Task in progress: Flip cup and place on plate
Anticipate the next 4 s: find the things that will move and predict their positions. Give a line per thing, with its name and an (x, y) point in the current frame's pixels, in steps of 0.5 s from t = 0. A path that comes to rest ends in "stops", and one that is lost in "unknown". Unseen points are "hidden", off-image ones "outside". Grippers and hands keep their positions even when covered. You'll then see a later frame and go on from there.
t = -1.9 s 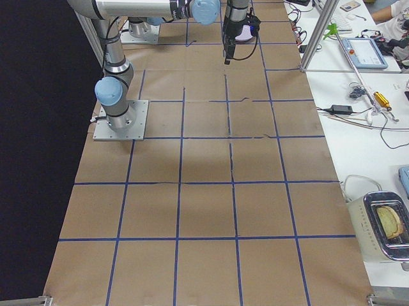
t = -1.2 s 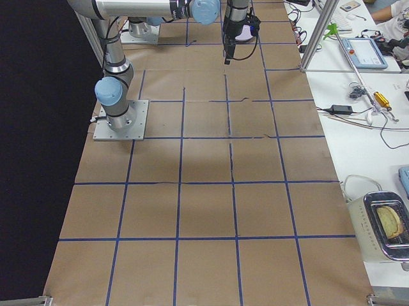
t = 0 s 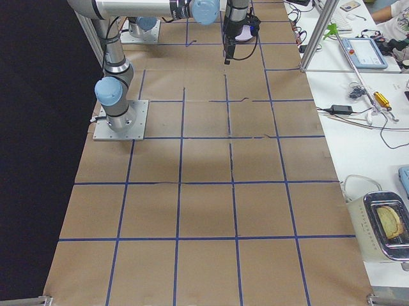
white cup: (224, 6) (235, 17) (243, 27) stops

